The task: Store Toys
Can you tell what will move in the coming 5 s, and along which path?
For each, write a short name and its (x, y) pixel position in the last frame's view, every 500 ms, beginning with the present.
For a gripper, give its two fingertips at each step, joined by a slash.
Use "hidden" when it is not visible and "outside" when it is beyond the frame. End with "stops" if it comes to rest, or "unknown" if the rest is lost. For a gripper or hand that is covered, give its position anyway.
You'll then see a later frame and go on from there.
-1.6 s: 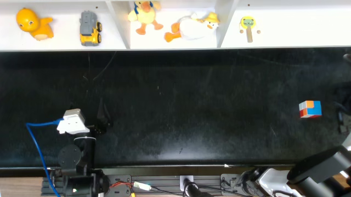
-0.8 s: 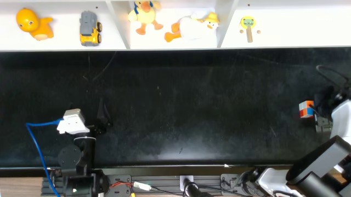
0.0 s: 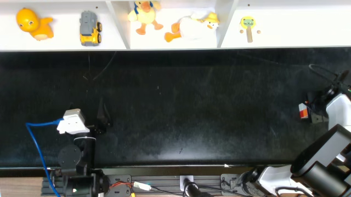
multicolored puzzle cube: (310, 110) (309, 114) (310, 105) (314, 76) (318, 46) (320, 38) (321, 34) (321, 30) (319, 24) (307, 18) (306, 19)
robot's right gripper: (310, 103)/(314, 118) (311, 106)/(314, 116) (322, 95)/(330, 104) (312, 75)/(327, 80) (315, 42)/(330, 43) (309, 34)/(322, 33) (313, 28)/(325, 27) (311, 31)/(322, 31) (313, 21)/(323, 21) (301, 15)/(311, 13) (296, 24)/(320, 28)

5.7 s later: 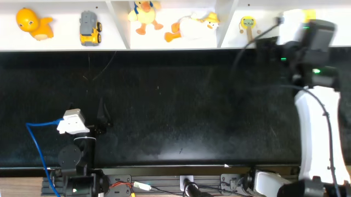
robot's right gripper: (251, 44)/(281, 34) (224, 50)/(252, 40) (225, 54)/(254, 44) (234, 94)/(267, 81) (230, 111)/(262, 100) (232, 100)/(258, 97) stops

